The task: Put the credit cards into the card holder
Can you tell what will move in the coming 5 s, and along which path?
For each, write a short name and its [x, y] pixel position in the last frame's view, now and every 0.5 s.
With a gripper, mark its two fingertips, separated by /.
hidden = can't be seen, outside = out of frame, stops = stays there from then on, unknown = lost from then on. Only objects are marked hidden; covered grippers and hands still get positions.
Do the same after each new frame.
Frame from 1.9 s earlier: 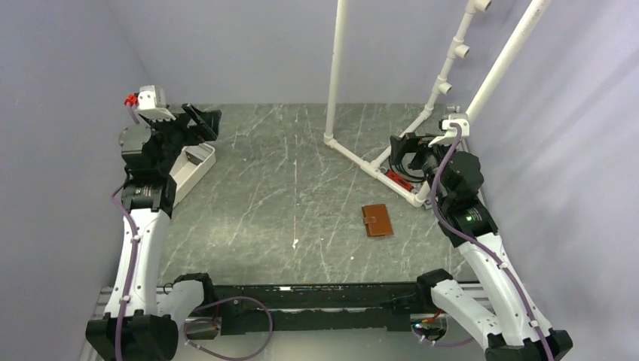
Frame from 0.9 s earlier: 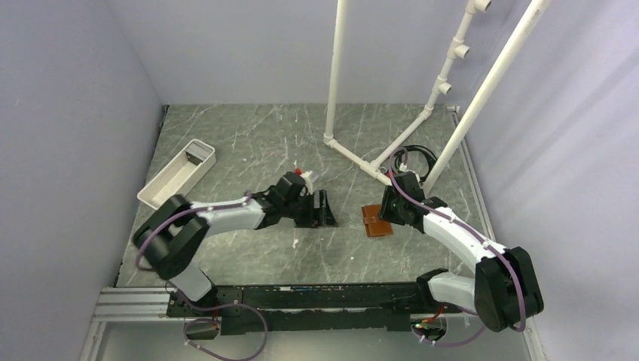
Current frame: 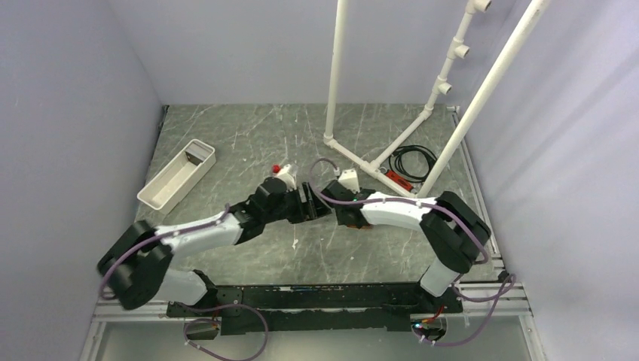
brown leather card holder: [358, 213] [323, 206] [328, 209] stops
robot's left gripper: [315, 213]/[330, 210] [284, 214]/[302, 209] [313, 213]/[318, 211] [325, 208]/[325, 208] [322, 208]/[322, 208] [322, 208]/[322, 208] [318, 212]/[320, 212] [313, 211]/[325, 208] [307, 209]/[321, 206] [313, 210]/[315, 209] [318, 210]/[318, 210]
robot's right gripper: [347, 216]/[359, 214] [323, 209]/[329, 209] [334, 209]/[346, 207] [331, 207]/[344, 204] [332, 205]/[338, 203] [347, 200]/[354, 201] [341, 201]/[358, 200] [348, 201]/[348, 201] [336, 198]/[336, 198] [351, 203]/[352, 203] [337, 200]/[354, 197]

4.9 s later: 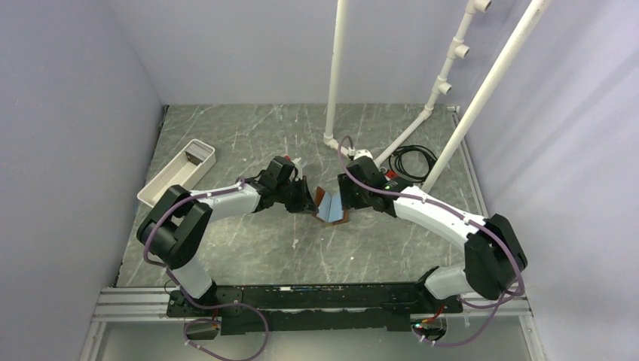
robot's left gripper: [318, 210]/[318, 210] [318, 210]/[318, 210] [310, 214]/[310, 214] [310, 214]/[310, 214] [308, 205]/[316, 203] [318, 213]/[318, 213] [314, 215]/[314, 215] [314, 215]/[314, 215] [314, 215]/[314, 215] [314, 215]/[319, 214] [337, 198]/[337, 198]
robot's right gripper: [343, 202]/[361, 199] [339, 210]/[344, 210] [333, 209]/[342, 209] [316, 208]/[317, 208] [317, 207]/[321, 208] [323, 206]/[326, 207] [343, 215]/[345, 216] [323, 198]/[330, 198] [332, 213]/[335, 215] stops

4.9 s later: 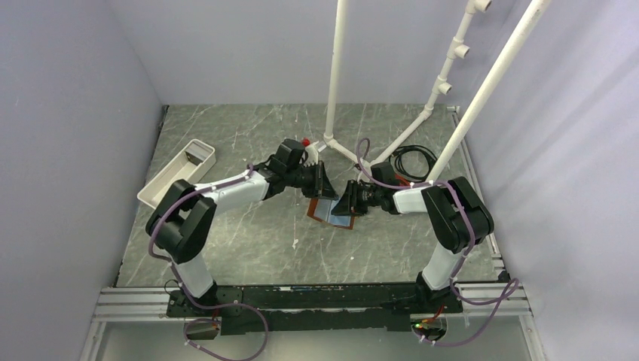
robot's left gripper: [337, 197]/[337, 197] [320, 211]/[320, 211] [315, 212]/[315, 212] [315, 212]/[315, 212] [306, 194]/[313, 190] [169, 165]/[191, 146] [181, 165]/[192, 143] [190, 161]/[198, 141] [196, 155]/[200, 145] stops

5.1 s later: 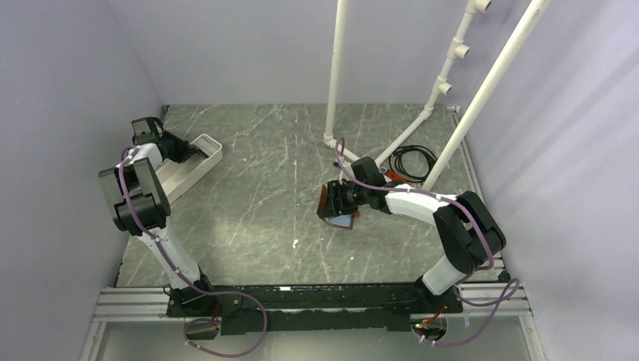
black credit card: [201, 152] [204, 143] [268, 156] [326, 201] [327, 207] [326, 210] [322, 209] [324, 207] [326, 206] stops
robot's left gripper: [198, 149]/[198, 149] [194, 137]/[194, 137] [267, 153]/[267, 153] [327, 196]/[327, 196] [334, 204]/[334, 204] [326, 206]/[326, 206] [320, 204]/[320, 204] [324, 202]/[324, 202] [327, 200]/[327, 200] stops
robot's right gripper: [320, 216]/[328, 214] [320, 216]/[328, 215] [330, 211]/[337, 210] [344, 218]/[344, 218] stops

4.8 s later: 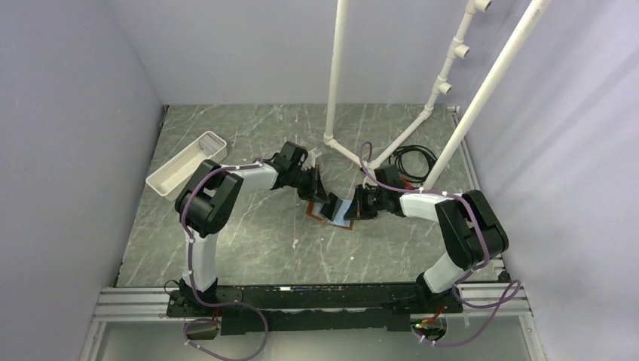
black credit card: [329, 206] [331, 208] [334, 209] [339, 212] [344, 216] stops
robot's left gripper: [329, 202]/[329, 202] [329, 204]/[329, 204] [329, 208]/[332, 208] [334, 210]/[343, 210] [337, 216]/[349, 217] [341, 213]/[345, 213] [338, 219]/[338, 219] stops

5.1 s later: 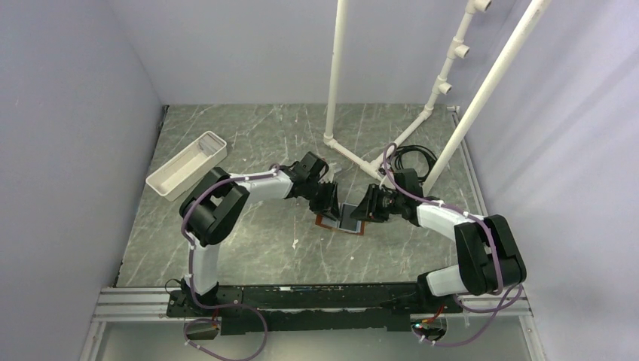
black credit card: [349, 217] [350, 217] [350, 217] [350, 217] [346, 215] [332, 213] stops
robot's left gripper: [337, 219]/[340, 219] [346, 215]/[346, 215] [342, 218]/[342, 218] [342, 218]/[342, 218] [340, 216]/[342, 216] [290, 174]/[296, 171] [196, 154]/[216, 141] [198, 156]/[210, 141] [205, 150]/[212, 141] [208, 145]/[211, 140] [207, 139]/[208, 138]
robot's right gripper: [351, 215]/[356, 217] [354, 218]/[359, 219] [354, 219]/[360, 221] [354, 220]/[358, 221] [349, 214]/[354, 217] [319, 209]/[327, 212] [334, 205]/[344, 205] [335, 210]/[346, 210] stops

